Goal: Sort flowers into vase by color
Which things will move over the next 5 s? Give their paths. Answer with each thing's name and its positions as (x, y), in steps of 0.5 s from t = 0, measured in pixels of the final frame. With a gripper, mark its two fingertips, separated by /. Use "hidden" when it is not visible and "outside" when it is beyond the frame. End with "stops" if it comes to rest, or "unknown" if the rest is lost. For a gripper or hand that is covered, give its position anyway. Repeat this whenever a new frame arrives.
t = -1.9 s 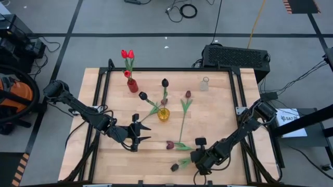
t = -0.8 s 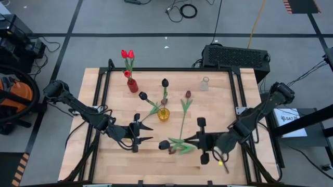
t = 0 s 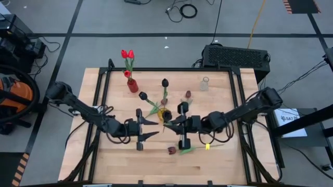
black tulip: (166, 121) (163, 122) (163, 125) (163, 129) (167, 131) (167, 132) (168, 127) (167, 116) (167, 105) (166, 103) (165, 102)
robot's left gripper: (158, 125)/(159, 133) (162, 128)/(162, 136) (164, 131)/(164, 132) (164, 131)/(164, 132) (163, 131)/(163, 132) (163, 131)/(163, 132) (163, 130)/(163, 131) (153, 129)/(153, 136) (149, 127)/(149, 134) (149, 125)/(150, 132) (149, 122)/(151, 128)
robot's right gripper: (164, 123)/(164, 123) (161, 123)/(161, 123) (160, 122)/(160, 122) (160, 130)/(160, 124) (163, 133)/(163, 125) (163, 133)/(163, 124) (163, 129)/(163, 128) (166, 119)/(166, 119) (166, 108)/(166, 108) (166, 104)/(166, 104) (166, 104)/(166, 104)

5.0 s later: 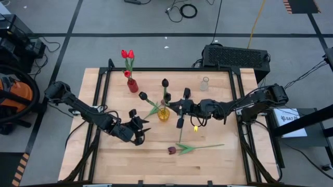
black tulip: (165, 102) (165, 102) (165, 102) (164, 103) (163, 102) (165, 107) (168, 114) stops
robot's left gripper: (149, 122)/(151, 128) (150, 123)/(151, 129) (150, 123)/(151, 130) (150, 123)/(151, 130) (150, 123)/(151, 130) (150, 123)/(151, 130) (150, 123)/(151, 130) (149, 124)/(151, 130) (144, 116)/(147, 122) (145, 117)/(146, 120) (144, 119)/(144, 120)
robot's right gripper: (166, 104)/(166, 104) (164, 103)/(164, 103) (164, 103)/(164, 103) (164, 104)/(164, 104) (162, 103)/(162, 103) (163, 107)/(164, 106) (165, 119)/(166, 113) (170, 121)/(171, 111) (182, 118)/(184, 108) (185, 121)/(186, 110) (185, 121)/(186, 110)

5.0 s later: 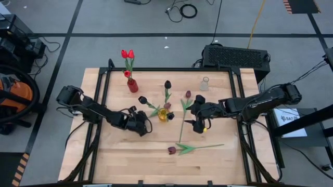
purple tulip: (154, 114) (146, 133) (141, 149) (145, 152) (166, 148) (185, 145) (186, 144) (190, 140) (193, 133) (195, 126) (196, 102)
robot's left gripper: (144, 119)/(144, 120) (128, 128)/(128, 128) (128, 153)/(128, 154) (138, 150)/(137, 150) (154, 142)/(154, 142) (176, 145)/(176, 146) (179, 141)/(179, 142) (180, 138)/(180, 139) (180, 136)/(181, 137) (180, 135)/(181, 138) (180, 138)/(180, 142)
robot's right gripper: (185, 121)/(186, 110) (185, 121)/(186, 110) (185, 119)/(187, 108) (184, 118)/(185, 105) (185, 137)/(183, 122) (181, 145)/(178, 129) (181, 145)/(178, 129) (180, 141)/(179, 133) (179, 137)/(179, 137) (189, 133)/(189, 133) (195, 104)/(195, 104)

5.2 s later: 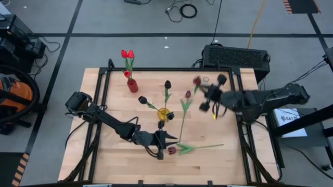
purple tulip: (197, 86) (207, 57) (206, 58) (205, 59) (200, 65) (203, 65) stops
robot's right gripper: (198, 86)/(198, 86) (205, 61)/(205, 61) (203, 62)/(203, 62) (204, 64)/(204, 64) (201, 69)/(203, 67) (204, 70)/(212, 65) (201, 96)/(203, 87) (203, 140)/(202, 129) (201, 160)/(200, 151) (196, 152)/(196, 146) (196, 149)/(196, 149)

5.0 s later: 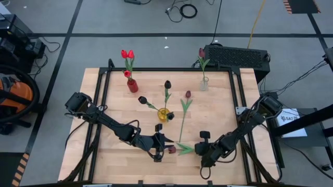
purple tulip: (191, 149) (193, 152) (193, 137) (190, 131) (185, 132) (184, 132) (187, 134) (193, 136) (196, 130) (211, 103) (221, 64)
robot's left gripper: (174, 142)/(173, 145) (171, 144)/(171, 147) (174, 132)/(174, 136) (176, 133)/(177, 140) (180, 135)/(181, 144) (182, 137)/(182, 140) (182, 139)/(182, 140) (181, 139)/(181, 140) (181, 138)/(181, 139) (177, 136)/(177, 139) (176, 141)/(177, 144)
robot's right gripper: (196, 149)/(196, 149) (201, 150)/(201, 150) (206, 135)/(206, 135) (188, 135)/(188, 135) (181, 136)/(181, 136) (181, 136)/(181, 136) (183, 138)/(183, 133) (187, 142)/(187, 132) (187, 135)/(187, 134) (200, 108)/(200, 108) (215, 70)/(215, 70)

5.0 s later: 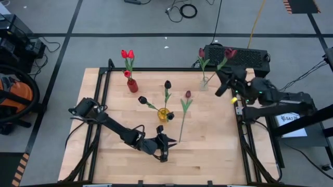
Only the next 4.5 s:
purple tulip: (221, 64) (220, 60) (219, 58) (216, 59) (214, 63) stops
robot's left gripper: (176, 141)/(177, 144) (177, 142)/(177, 145) (177, 142)/(177, 145) (177, 142)/(177, 145) (176, 142)/(177, 145) (176, 142)/(177, 145) (176, 142)/(177, 145) (177, 140)/(178, 143) (181, 141)/(181, 143) (181, 135)/(182, 138)
robot's right gripper: (215, 70)/(215, 70) (215, 65)/(215, 65) (215, 61)/(215, 61) (212, 63)/(212, 63) (211, 68)/(214, 67) (210, 75)/(217, 72) (214, 78)/(221, 75) (207, 95)/(212, 90) (202, 110)/(206, 103) (191, 115)/(196, 109)

